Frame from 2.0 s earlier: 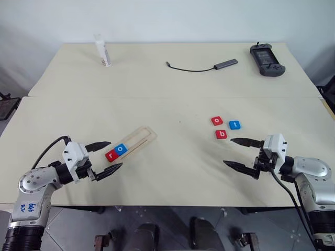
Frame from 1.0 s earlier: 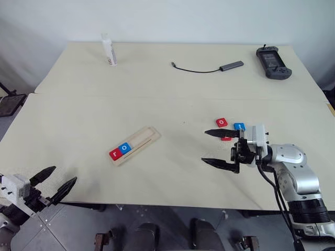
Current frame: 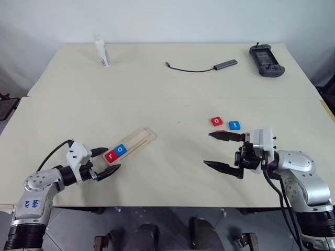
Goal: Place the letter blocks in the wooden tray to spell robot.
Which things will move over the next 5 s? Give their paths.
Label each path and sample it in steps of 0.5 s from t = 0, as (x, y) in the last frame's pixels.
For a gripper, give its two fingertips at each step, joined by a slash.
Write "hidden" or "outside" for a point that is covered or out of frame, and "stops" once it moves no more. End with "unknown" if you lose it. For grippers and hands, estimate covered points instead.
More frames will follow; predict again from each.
wooden tray: (129, 146) (135, 147) (161, 153) (177, 154) (175, 153) stops
red letter r block: (111, 156) (116, 155) (140, 154) (156, 150) (154, 150) stops
blue letter o block: (120, 150) (126, 150) (150, 152) (166, 151) (165, 150) stops
red letter b block: (220, 134) (221, 135) (226, 136) (224, 135) (222, 135) (221, 134) (220, 135) (222, 135) (222, 135) (222, 135) (227, 138)
left gripper: (108, 149)/(121, 165) (113, 149)/(124, 164) (139, 147)/(144, 166) (154, 143)/(155, 162) (140, 142)/(144, 163) (125, 142)/(133, 164) (129, 142)/(138, 165) (135, 144)/(145, 167) (134, 145)/(144, 167) (136, 144)/(144, 168) (139, 148)/(147, 172)
right gripper: (208, 134)/(204, 162) (212, 137)/(206, 163) (225, 143)/(219, 169) (240, 151)/(231, 176) (259, 148)/(244, 168) (278, 145)/(257, 161) (264, 126)/(244, 139) (247, 113)/(229, 122) (235, 116)/(219, 131) (227, 123)/(213, 137) (230, 134)/(222, 142)

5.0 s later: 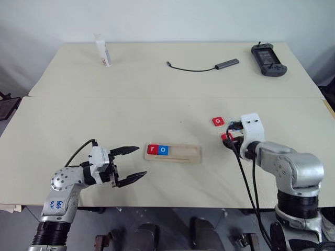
red letter b block: (227, 138) (231, 151) (230, 154) (231, 155) (226, 152) (190, 142) (176, 147) (173, 151) stops
left gripper: (139, 148)/(147, 172) (145, 149)/(151, 174) (147, 147)/(152, 171) (147, 144)/(153, 170) (145, 142)/(152, 168) (135, 146)/(144, 169) (131, 147)/(142, 169) (131, 146)/(143, 168) (136, 142)/(145, 164) (140, 138)/(148, 159) (141, 136)/(150, 158)
right gripper: (230, 134)/(222, 142) (231, 146)/(219, 155) (242, 146)/(228, 161) (235, 145)/(233, 165) (227, 146)/(228, 159) (191, 136)/(191, 147) (177, 141)/(176, 152) (173, 140)/(171, 161) (222, 143)/(211, 158) (280, 150)/(256, 158) (259, 125)/(240, 134)

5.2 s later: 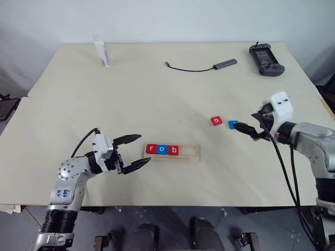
red letter o block: (216, 121) (217, 121) (216, 120) (220, 131) (225, 145) (226, 154) (225, 153) (223, 152) (211, 150) (188, 148) (185, 149)
left gripper: (142, 135)/(151, 158) (142, 136)/(152, 159) (141, 136)/(152, 158) (144, 135)/(154, 158) (146, 135)/(155, 158) (148, 136)/(156, 159) (147, 137)/(156, 161) (146, 138)/(156, 162) (141, 140)/(151, 164) (132, 144)/(143, 166) (132, 143)/(143, 165)
right gripper: (251, 115)/(233, 124) (239, 115)/(222, 124) (229, 114)/(213, 122) (225, 126)/(212, 133) (228, 141)/(219, 145) (229, 150)/(219, 155) (228, 148)/(222, 155) (226, 146)/(224, 156) (213, 144)/(214, 155) (190, 141)/(190, 154) (188, 136)/(187, 156)

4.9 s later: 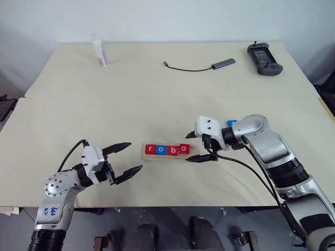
blue letter t block: (233, 124) (233, 124) (233, 124) (232, 124) (232, 124) (234, 124) (238, 126) (233, 124) (234, 125) (237, 127) (241, 134)
left gripper: (131, 143)/(143, 165) (132, 142)/(144, 164) (133, 140)/(145, 163) (134, 139)/(146, 162) (135, 139)/(146, 162) (136, 140)/(147, 162) (139, 139)/(148, 161) (145, 135)/(153, 158) (146, 132)/(154, 156) (146, 133)/(155, 156) (148, 133)/(157, 157)
right gripper: (185, 138)/(185, 159) (187, 138)/(186, 153) (186, 140)/(185, 148) (185, 142)/(184, 143) (188, 146)/(187, 148) (201, 148)/(199, 152) (251, 144)/(238, 157) (278, 146)/(255, 155) (250, 116)/(234, 124) (242, 122)/(232, 127) (244, 130)/(237, 137)

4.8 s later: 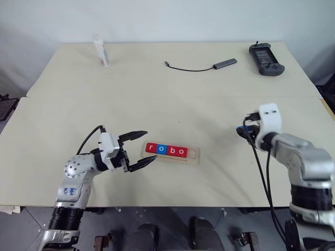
blue letter t block: (242, 129) (239, 142) (236, 154) (236, 157) (222, 151) (196, 148) (195, 151) (193, 154) (192, 159) (190, 159) (191, 156)
left gripper: (148, 132)/(157, 156) (150, 134)/(158, 159) (152, 137)/(159, 162) (152, 143)/(158, 169) (146, 146)/(153, 173) (139, 146)/(148, 170) (138, 145)/(148, 169) (139, 142)/(148, 166) stops
right gripper: (244, 126)/(236, 130) (244, 136)/(238, 149) (244, 147)/(241, 169) (236, 147)/(236, 167) (223, 146)/(222, 157) (197, 142)/(196, 153) (201, 136)/(200, 151) (196, 146)/(196, 150) (196, 146)/(196, 147) (195, 160)/(195, 162) (188, 161)/(188, 163)

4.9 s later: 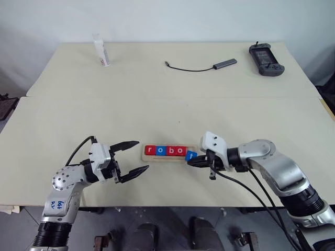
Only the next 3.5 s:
left gripper: (139, 142)/(149, 166) (140, 142)/(149, 166) (141, 142)/(150, 166) (142, 142)/(152, 166) (143, 142)/(153, 166) (142, 142)/(151, 165) (139, 142)/(149, 165) (131, 144)/(141, 167)
right gripper: (187, 162)/(187, 164) (188, 158)/(188, 160) (188, 155)/(188, 157) (191, 152)/(191, 154) (194, 150)/(194, 152) (195, 152)/(195, 154) (195, 150)/(195, 153) (207, 144)/(204, 152)

